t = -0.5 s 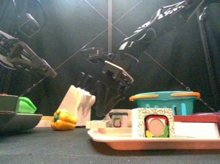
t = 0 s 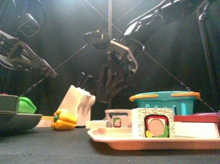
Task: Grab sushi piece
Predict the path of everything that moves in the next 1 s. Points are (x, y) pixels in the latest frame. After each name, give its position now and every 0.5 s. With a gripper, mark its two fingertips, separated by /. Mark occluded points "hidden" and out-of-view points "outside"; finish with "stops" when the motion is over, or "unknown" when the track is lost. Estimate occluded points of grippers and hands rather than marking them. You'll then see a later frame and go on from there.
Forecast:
right gripper: (104, 102)/(100, 101) (126, 92)/(122, 90) (135, 100)/(131, 97)

